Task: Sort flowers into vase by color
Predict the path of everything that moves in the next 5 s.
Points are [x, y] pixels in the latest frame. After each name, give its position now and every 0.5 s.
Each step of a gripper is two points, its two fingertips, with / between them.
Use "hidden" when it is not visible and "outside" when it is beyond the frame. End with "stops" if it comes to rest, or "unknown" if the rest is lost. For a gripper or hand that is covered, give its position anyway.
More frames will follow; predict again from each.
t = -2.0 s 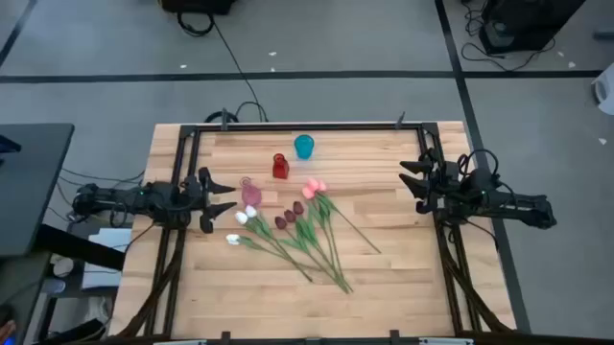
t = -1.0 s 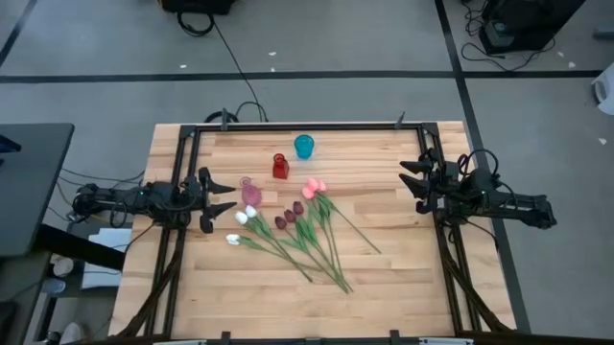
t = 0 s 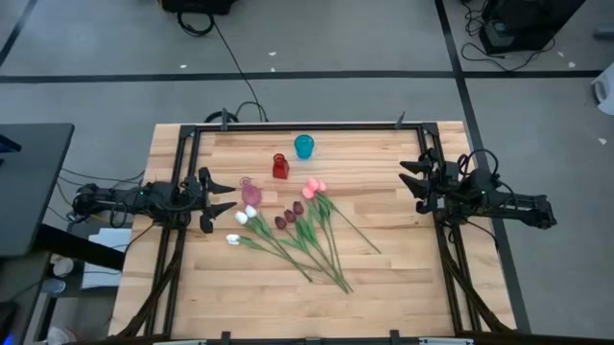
pink tulip: [341, 214] [341, 214] [341, 214] [341, 214] [341, 214] [341, 214] [341, 214] [342, 213] [332, 205] [299, 187] [267, 168]
robot's left gripper: [235, 190]/[236, 203] [235, 190]/[236, 203] [229, 181]/[228, 193] [229, 180]/[228, 192] [227, 173]/[228, 184] [241, 182]/[242, 192] [240, 179]/[241, 189] [241, 180]/[242, 190] [241, 180]/[242, 190] [236, 180]/[238, 191] [235, 187]/[238, 198]
robot's right gripper: [399, 174]/[400, 162] [399, 174]/[400, 162] [400, 173]/[401, 161] [413, 166]/[413, 153] [384, 177]/[385, 166] [344, 198]/[347, 188] [340, 214]/[343, 204] [341, 218]/[343, 212] [343, 212]/[344, 211] [300, 187]/[300, 186] [268, 180]/[268, 179]

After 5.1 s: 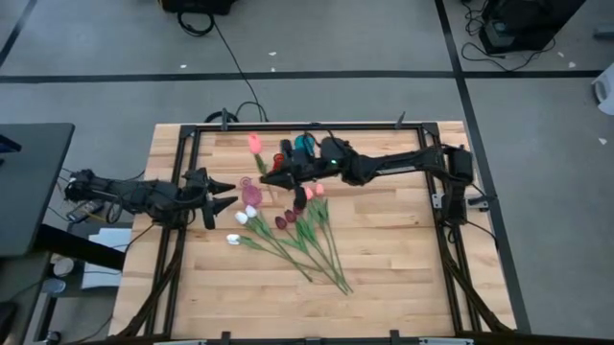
pink tulip: [261, 165] [239, 161] [237, 155] [244, 145] [249, 135] [253, 131] [254, 137] [255, 146] stops
robot's left gripper: [235, 187]/[238, 198] [233, 193]/[234, 205] [237, 201]/[238, 214] [237, 201]/[238, 213] [236, 199]/[238, 210] [236, 196]/[238, 208] [236, 199]/[238, 210] [234, 193]/[238, 204] stops
robot's right gripper: [260, 179]/[260, 178] [238, 175]/[237, 173] [237, 169]/[237, 168] [242, 160]/[242, 159] [250, 141]/[250, 139] [255, 138]/[255, 137] [264, 148]/[264, 142] [307, 172]/[311, 159] [331, 215]/[335, 207] [331, 226]/[336, 219] [332, 230]/[336, 224]

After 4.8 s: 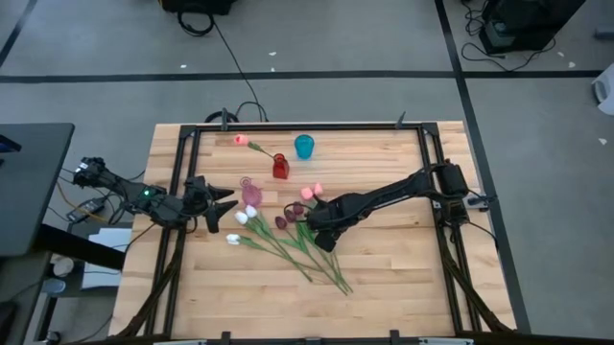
pink tulip: [329, 229] [329, 229] [332, 224] [335, 206] [301, 162] [281, 127] [282, 128] [287, 136] [294, 142] stops
robot's left gripper: [234, 192]/[238, 202] [234, 192]/[238, 202] [234, 192]/[238, 202] [234, 193]/[238, 202] [234, 195]/[238, 204] [236, 206]/[238, 217] [236, 208]/[238, 218] [236, 208]/[237, 218] [236, 206]/[237, 217] [235, 203]/[238, 214] [235, 201]/[238, 211]
robot's right gripper: [331, 230]/[336, 224] [327, 232]/[331, 226] [332, 226]/[334, 223] [343, 212]/[343, 212] [302, 173]/[303, 173] [282, 135]/[282, 134] [274, 133]/[274, 132] [286, 151]/[287, 142] [321, 193]/[325, 184] [321, 233]/[325, 223] [319, 238]/[323, 228]

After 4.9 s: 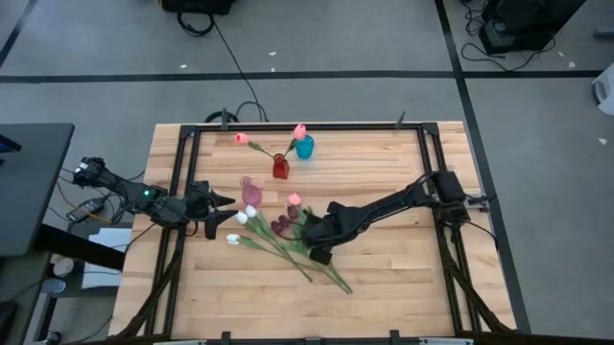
pink tulip: [315, 235] [318, 235] [324, 229] [321, 204] [311, 200] [317, 205] [316, 207] [319, 205] [323, 202] [324, 175] [308, 127]
dark purple tulip: [316, 247] [318, 243] [322, 237] [326, 231] stops
dark purple tulip: [307, 256] [305, 264] [304, 271] stops
robot's left gripper: [235, 201]/[238, 211] [235, 201]/[238, 211] [235, 201]/[238, 211] [235, 201]/[238, 211] [235, 201]/[238, 211] [234, 198]/[238, 208] [234, 198]/[237, 208] [234, 198]/[237, 208] [235, 204]/[238, 213] [237, 203]/[238, 214] [233, 189]/[237, 200]
robot's right gripper: [320, 238]/[324, 228] [317, 237]/[319, 230] [322, 231]/[322, 231] [327, 198]/[327, 198] [304, 183]/[304, 183] [317, 205]/[318, 201] [316, 209]/[318, 200] [320, 208]/[320, 208] [323, 205]/[323, 205] [343, 179]/[343, 179] [316, 130]/[316, 130]

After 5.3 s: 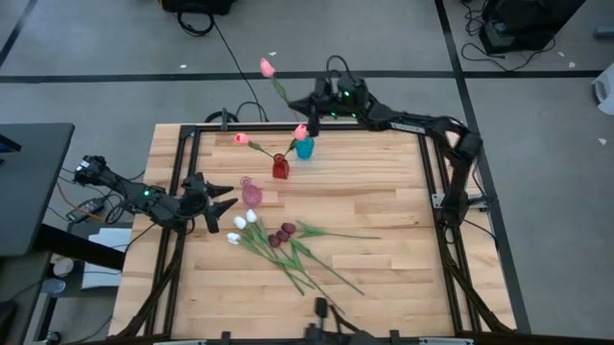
pink tulip: [293, 141] [291, 143] [289, 155] [289, 155] [290, 155] [292, 156] [297, 155] stops
pink tulip: [284, 97] [265, 106] [257, 114] [256, 117] [258, 124] [263, 133] [268, 135] stops
robot's right gripper: [288, 106]/[288, 106] [264, 111]/[264, 111] [259, 122]/[259, 122] [259, 125]/[259, 125] [263, 132]/[263, 132] [276, 146]/[276, 144] [289, 148]/[288, 136] [318, 129]/[319, 117] [341, 151]/[345, 141] [331, 208]/[334, 197] [324, 233]/[326, 222]

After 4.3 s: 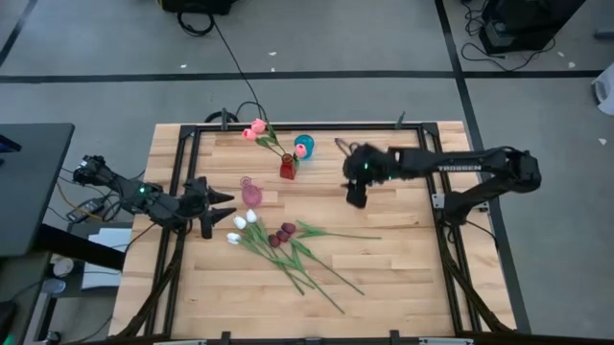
dark purple tulip: [327, 232] [327, 231] [328, 231] [328, 229] [329, 227] [331, 227] [331, 224] [327, 212] [319, 205] [302, 204] [286, 203]
robot's right gripper: [341, 185]/[344, 175] [318, 230]/[320, 219] [331, 236]/[332, 227] [331, 232]/[332, 228] [334, 230]/[334, 229] [335, 228]/[335, 228] [341, 225]/[341, 224] [333, 214]/[333, 213] [323, 209]/[323, 208] [300, 204]/[300, 204] [281, 205]/[281, 205]

